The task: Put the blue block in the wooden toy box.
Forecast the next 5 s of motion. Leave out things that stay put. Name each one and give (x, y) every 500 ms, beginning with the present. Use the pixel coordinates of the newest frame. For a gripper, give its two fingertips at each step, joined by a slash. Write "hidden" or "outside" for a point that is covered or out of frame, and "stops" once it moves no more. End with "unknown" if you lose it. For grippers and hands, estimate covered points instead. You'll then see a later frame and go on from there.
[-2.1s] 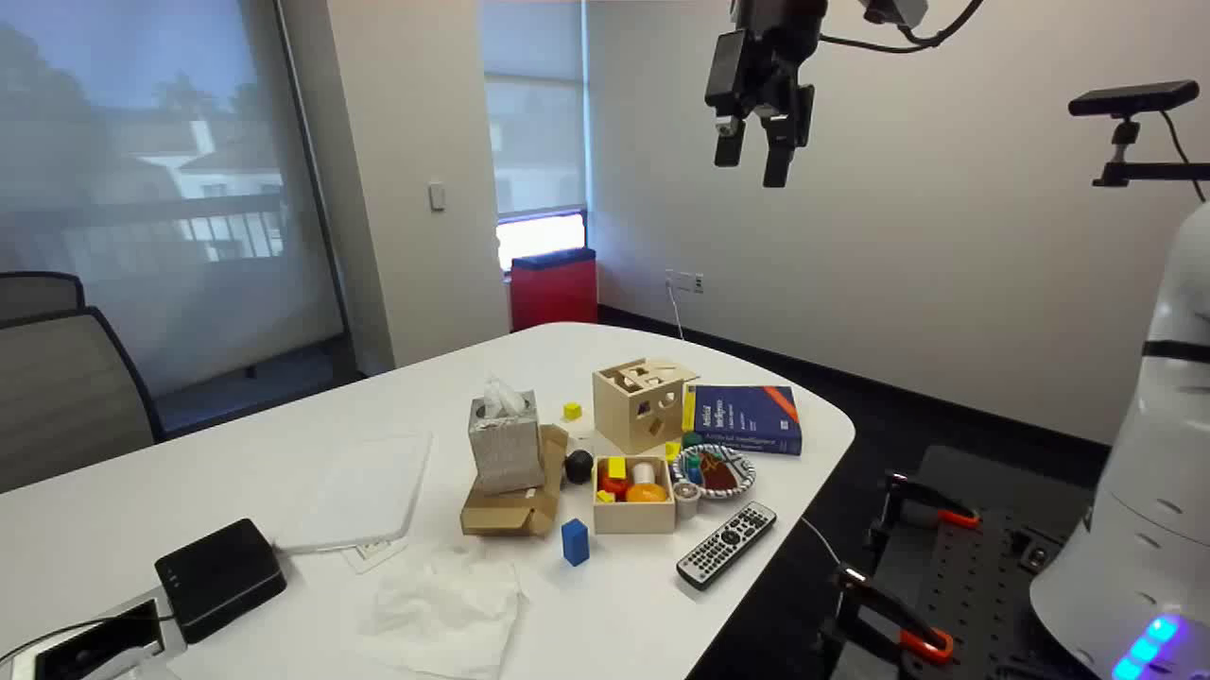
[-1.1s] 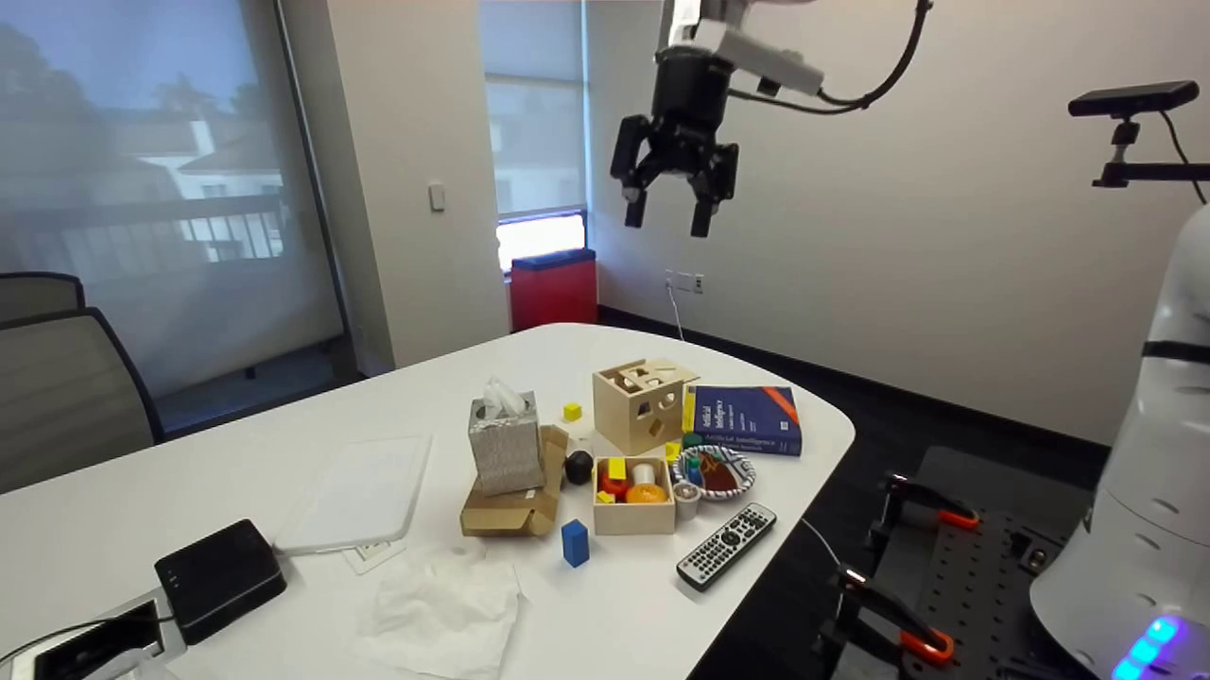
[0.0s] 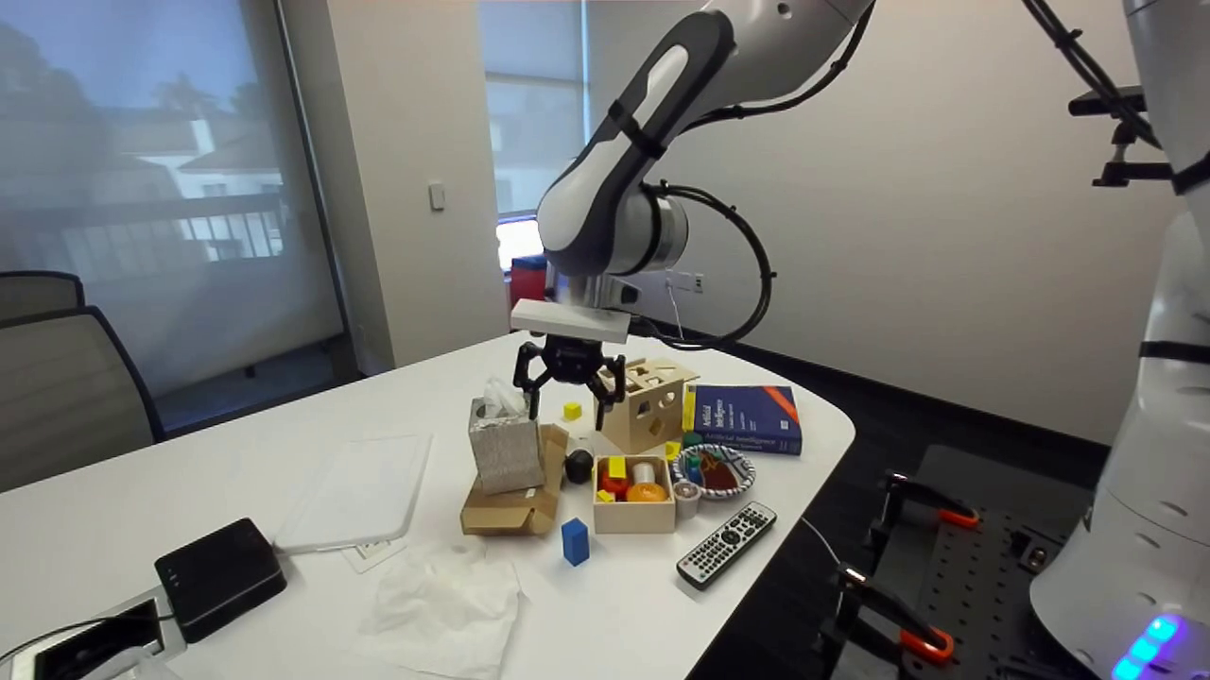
blue block: (575, 542) (575, 542) (575, 542) (575, 542) (575, 542) (574, 542) (572, 529) (581, 446) (605, 363) (651, 309) (661, 312)
gripper: (596, 427)/(536, 417) (602, 491)/(546, 477) (605, 518)/(556, 499) (594, 529)/(547, 509) (596, 544)/(550, 524) (592, 548)/(554, 530) (581, 546)/(564, 538) (564, 484)/(547, 477) (615, 365)/(598, 360) (667, 310)/(652, 306) (669, 321)/(654, 315)

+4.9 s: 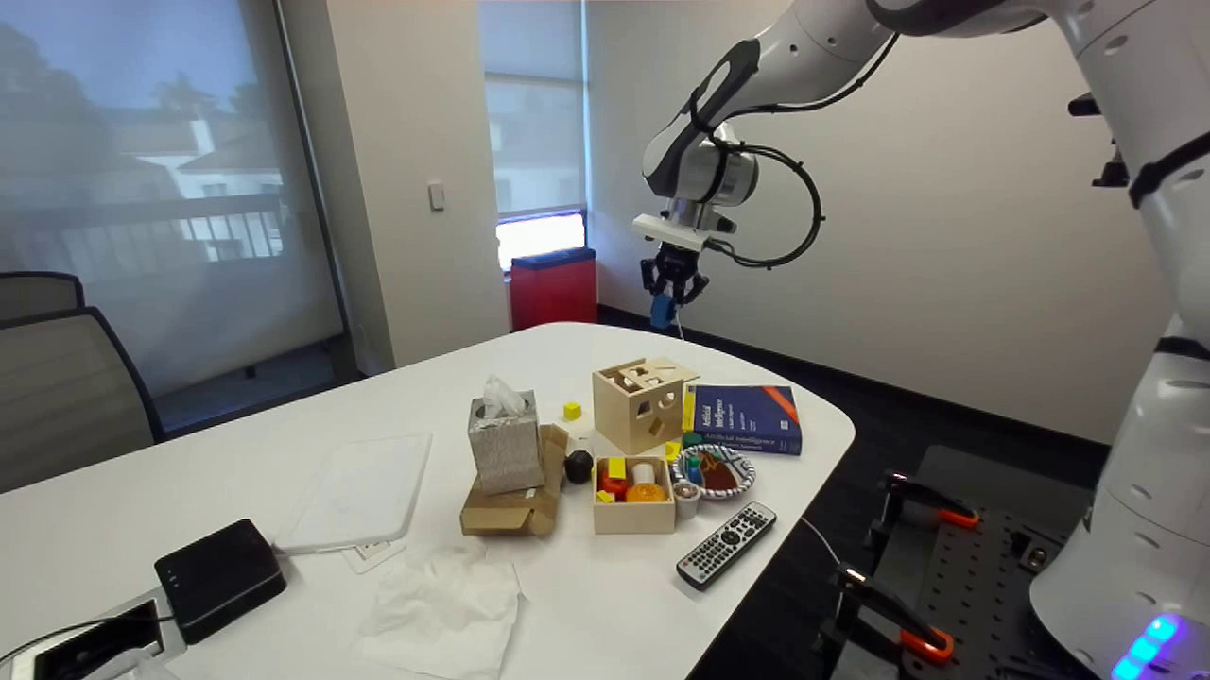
blue block: (662, 312) (659, 313) (658, 322) (658, 336) (657, 347) (655, 357) (653, 362) stops
gripper: (670, 319)/(656, 313) (666, 319)/(652, 314) (667, 327)/(653, 321) (666, 344)/(652, 339) (665, 356)/(652, 351) (665, 365)/(652, 360) (660, 371)/(649, 366) stops

